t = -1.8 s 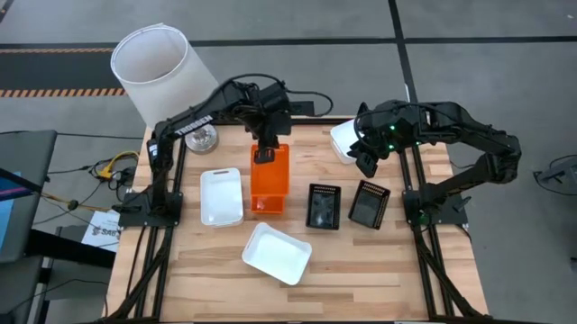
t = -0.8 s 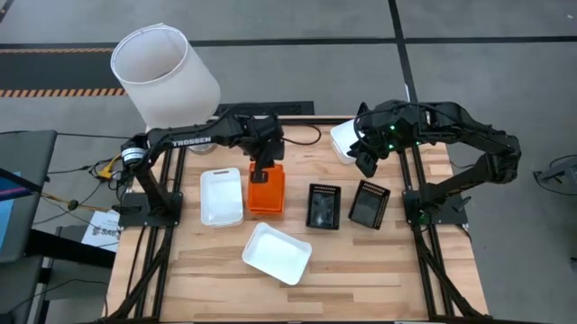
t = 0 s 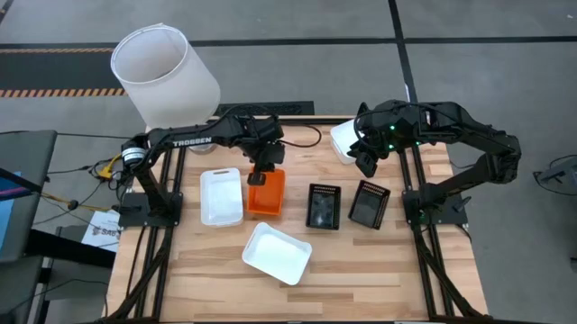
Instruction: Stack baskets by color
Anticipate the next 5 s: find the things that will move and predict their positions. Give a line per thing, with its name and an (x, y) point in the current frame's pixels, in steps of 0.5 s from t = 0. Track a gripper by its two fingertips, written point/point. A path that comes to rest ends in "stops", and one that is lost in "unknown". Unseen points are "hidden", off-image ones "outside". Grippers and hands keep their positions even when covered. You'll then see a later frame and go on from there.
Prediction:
robot's left gripper: (274, 169)/(273, 171) (275, 164)/(274, 167) (282, 128)/(284, 140) (279, 137)/(282, 147) (259, 190)/(260, 201) (247, 209)/(257, 217) (239, 227)/(250, 233) (237, 243)/(247, 249) (236, 252)/(248, 254) (239, 249)/(250, 250) (251, 233)/(260, 240)
robot's right gripper: (346, 155)/(349, 149) (346, 156)/(349, 149) (362, 157)/(367, 150) (364, 156)/(369, 150) (363, 156)/(368, 149) (357, 155)/(360, 146) stops

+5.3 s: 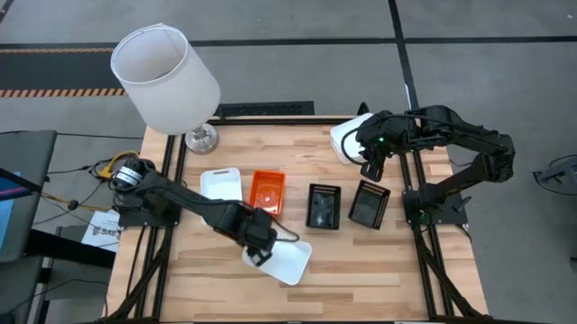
white basket: (277, 254) (277, 254) (277, 254) (276, 250) (274, 240) (261, 205) (244, 185) (231, 185) (217, 185) (213, 187) (215, 190)
robot's left gripper: (252, 237)/(259, 246) (267, 252)/(265, 265) (271, 267)/(267, 279) (273, 272)/(270, 277) (268, 269)/(268, 269) (244, 221)/(244, 221) (232, 196)/(232, 196) (215, 192)/(215, 192) (193, 192)/(193, 192) (197, 197)/(197, 197) (197, 201)/(197, 201)
robot's right gripper: (357, 155)/(360, 147) (357, 155)/(360, 147) (357, 155)/(360, 147) (358, 155)/(361, 147) (358, 156)/(361, 147) (356, 155)/(359, 147) (353, 150)/(357, 142) (354, 141)/(359, 134) (354, 128)/(360, 122) (357, 123)/(363, 118) (358, 122)/(364, 117)

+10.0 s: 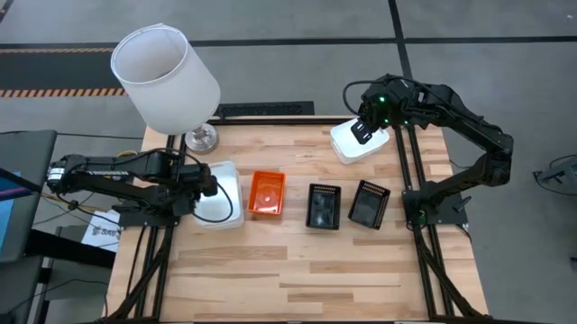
robot's left gripper: (198, 201)/(198, 201) (199, 203)/(196, 204) (206, 200)/(197, 202) (203, 195)/(202, 195) (202, 198)/(201, 198) (201, 197)/(201, 197) (201, 198)/(201, 198) (205, 198)/(201, 200) (214, 169)/(208, 173) (231, 96)/(236, 102) (233, 100)/(236, 105)
robot's right gripper: (355, 120)/(361, 115) (355, 120)/(361, 115) (356, 121)/(362, 116) (356, 121)/(362, 116) (356, 121)/(362, 116) (356, 121)/(362, 116) (356, 121)/(362, 116) (356, 121)/(362, 116) (356, 121)/(362, 116) (341, 132)/(347, 127) (334, 147)/(340, 142)

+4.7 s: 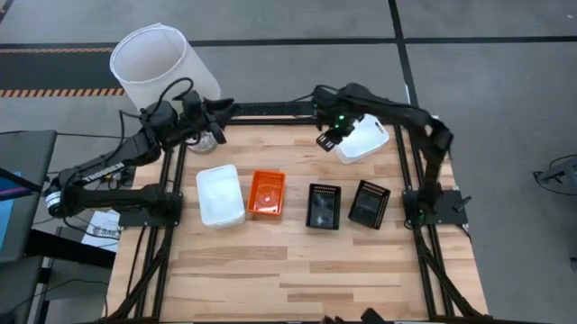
white basket: (360, 139) (356, 130) (353, 121) (342, 124) (307, 176) (286, 225) (285, 239) (287, 239) (289, 240) (291, 241) (292, 247)
robot's left gripper: (234, 99)/(238, 104) (234, 101)/(237, 106) (238, 107)/(240, 112) (242, 117)/(243, 121) (249, 147)/(249, 149) (244, 197)/(241, 199) (240, 224)/(243, 224) (247, 252)/(252, 251) (257, 255)/(263, 254) (268, 241)/(274, 240) (274, 246)/(275, 246)
robot's right gripper: (333, 143)/(339, 138) (336, 144)/(341, 140) (338, 139)/(339, 139) (331, 144)/(331, 143) (308, 211)/(308, 211) (290, 270)/(290, 270) (281, 267)/(281, 267) (282, 277)/(282, 271) (310, 283)/(310, 265) (343, 271)/(346, 253) (347, 277)/(350, 259)

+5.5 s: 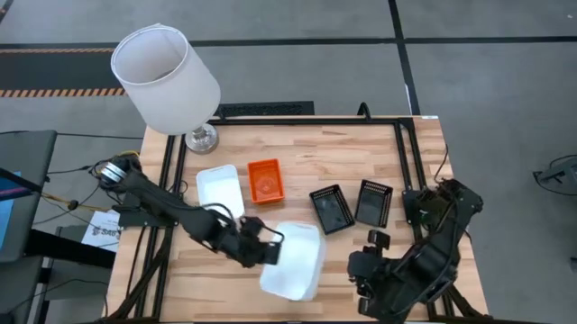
white basket: (293, 261) (232, 191) (217, 186) (215, 192) (217, 192) stops
black slotted basket: (373, 203) (373, 203) (373, 203) (373, 203) (373, 203) (373, 203) (373, 203) (373, 203) (373, 205) (366, 213) (360, 219)
robot's left gripper: (276, 258)/(276, 258) (207, 193)/(207, 193) (198, 190)/(198, 190) (196, 198)/(196, 198) (198, 198)/(198, 198) (198, 196)/(200, 196) (195, 191)/(207, 189) (228, 169)/(234, 167) (259, 192)/(266, 193) (266, 212)/(271, 214) (266, 211)/(272, 214)
robot's right gripper: (351, 279)/(354, 262) (352, 273)/(354, 260) (347, 265)/(348, 253) (346, 264)/(347, 253) (346, 264)/(347, 253) (344, 262)/(346, 249) (332, 246)/(337, 233) (356, 202)/(364, 193) (362, 212)/(372, 207) (357, 235)/(365, 229) (329, 222)/(336, 216)

